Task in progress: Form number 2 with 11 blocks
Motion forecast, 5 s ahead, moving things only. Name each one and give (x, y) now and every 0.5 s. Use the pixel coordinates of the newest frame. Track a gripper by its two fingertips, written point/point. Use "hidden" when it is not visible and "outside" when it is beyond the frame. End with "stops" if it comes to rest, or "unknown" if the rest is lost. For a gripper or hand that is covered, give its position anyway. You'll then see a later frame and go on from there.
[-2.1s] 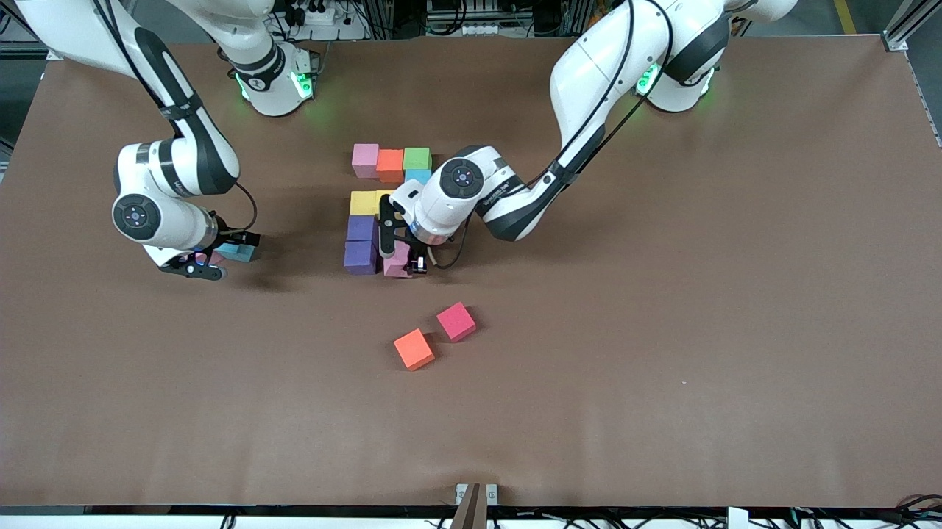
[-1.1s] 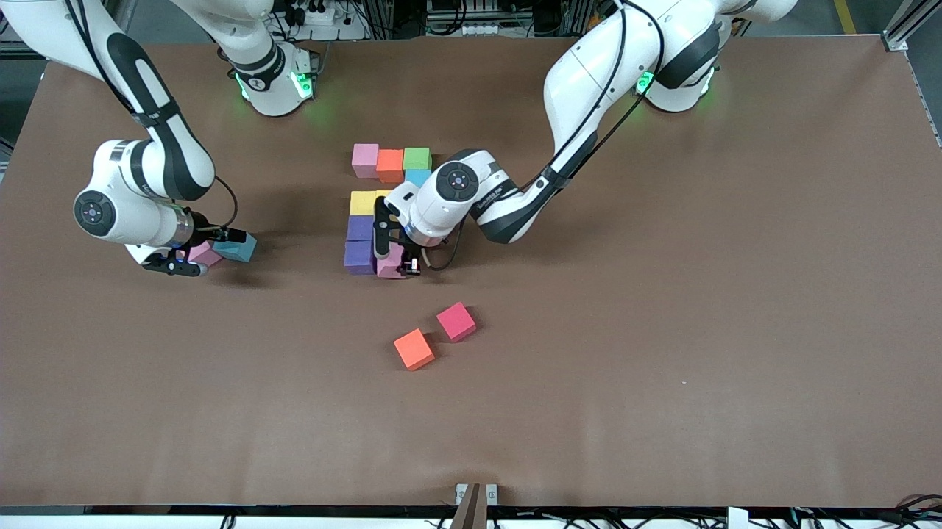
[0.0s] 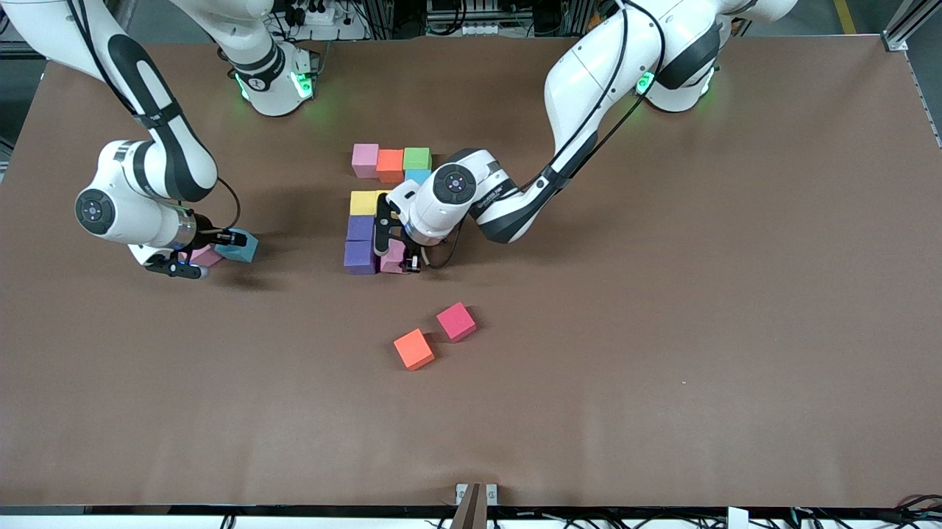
light blue block: (238, 245) (238, 247) (234, 251) (235, 251) (235, 251) (235, 251) (235, 251) (240, 252) (262, 255) (310, 254) (362, 247)
robot's left gripper: (403, 245)/(403, 265) (402, 243)/(402, 263) (403, 244)/(402, 265) (402, 246)/(401, 266) (401, 246)/(401, 267) (401, 246)/(400, 269) (401, 240)/(401, 275) (398, 240)/(398, 276) (398, 232)/(398, 270) (439, 224)/(442, 268) (530, 250)/(541, 298)
robot's right gripper: (222, 238)/(244, 241) (222, 239)/(242, 243) (220, 243)/(237, 246) (221, 244)/(239, 247) (221, 244)/(239, 247) (221, 244)/(239, 247) (221, 244)/(239, 247) (225, 243)/(243, 247) (246, 245)/(264, 251) (300, 243)/(316, 253) (361, 232)/(374, 246)

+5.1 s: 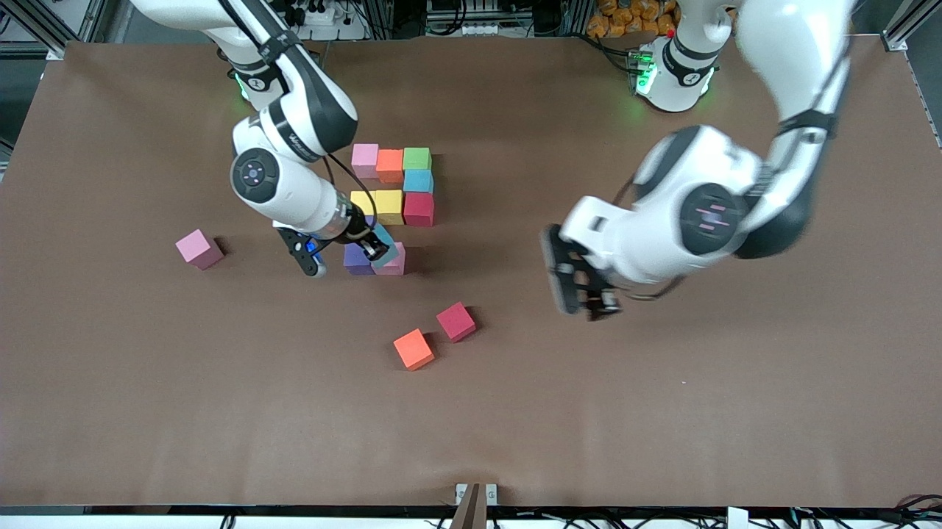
light blue block: (377, 245) (416, 251) (421, 259) (425, 260) (421, 257) (419, 256) (417, 258) stops
robot's left gripper: (564, 253)/(576, 303) (638, 261)/(649, 312) (644, 262)/(653, 314) stops
robot's right gripper: (373, 233)/(384, 249) (414, 238)/(422, 255) (423, 246)/(428, 265) (428, 247)/(430, 266) (424, 245)/(425, 263) (422, 244)/(423, 262) (419, 246)/(420, 264) (418, 247)/(419, 264) (417, 246)/(418, 264) (416, 242)/(417, 266) (413, 235)/(416, 271)

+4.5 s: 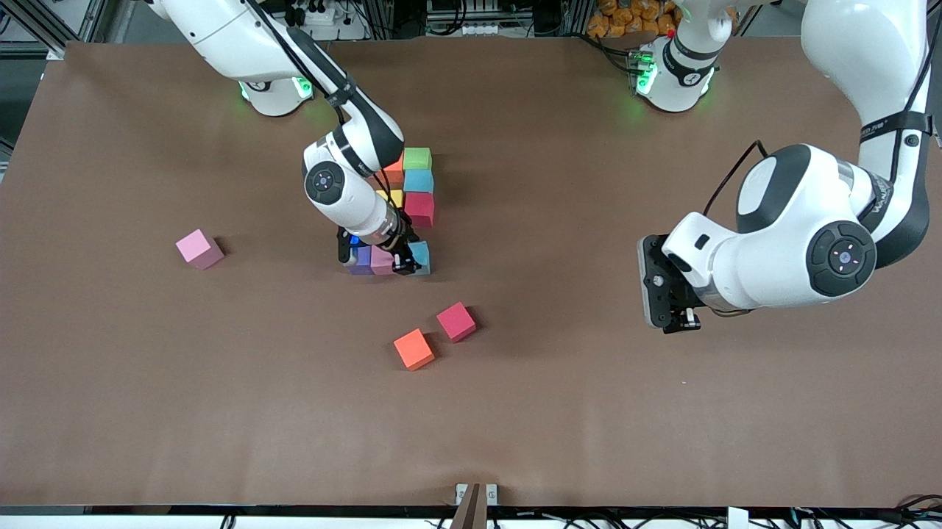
robot's left gripper: (648, 261)/(654, 312) (648, 261)/(654, 313) (648, 261)/(654, 313) (648, 261)/(654, 312) (648, 261)/(654, 312) (647, 261)/(653, 312) (647, 261)/(653, 312) (619, 254)/(625, 305) (597, 252)/(620, 298) (629, 263)/(678, 292) (661, 280)/(714, 290)
robot's right gripper: (415, 242)/(417, 267) (413, 235)/(416, 271) (413, 235)/(415, 270) (413, 234)/(415, 269) (410, 235)/(415, 270) (410, 237)/(416, 271) (409, 237)/(416, 272) (388, 243)/(400, 277) (302, 253)/(330, 279) (198, 262)/(239, 274) (125, 242)/(177, 245)

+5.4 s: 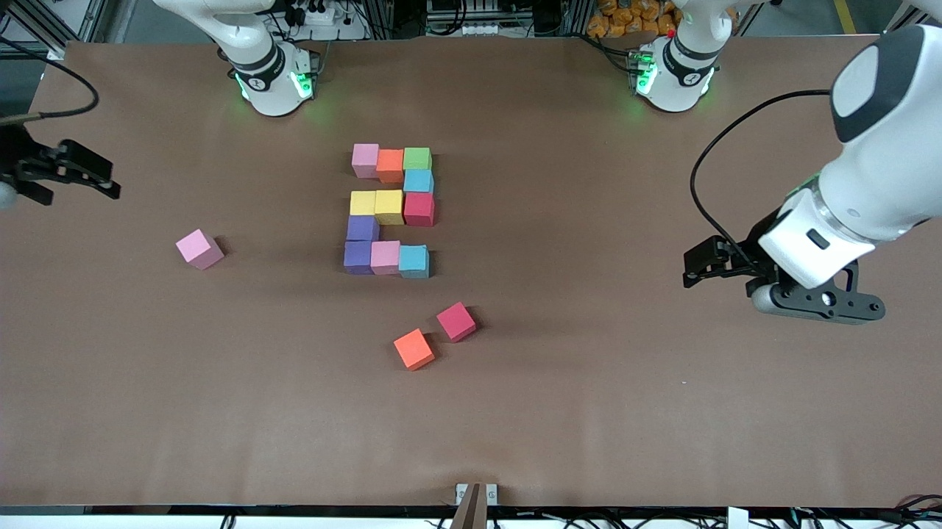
robot's left gripper: (686, 283)/(744, 290) (689, 277)/(750, 286) (730, 259)/(792, 264) (751, 245)/(812, 246) (759, 238)/(820, 238) (757, 226)/(819, 227) (780, 223)/(843, 224) (792, 206)/(853, 206) (794, 200)/(853, 202) (806, 215)/(870, 217) (808, 214)/(873, 216)
robot's right gripper: (57, 200)/(119, 194) (51, 198)/(113, 191) (48, 197)/(111, 190) (48, 197)/(111, 190) (48, 197)/(111, 190) (48, 197)/(111, 190) (47, 197)/(110, 190) (42, 197)/(106, 190) (36, 196)/(100, 190) stops

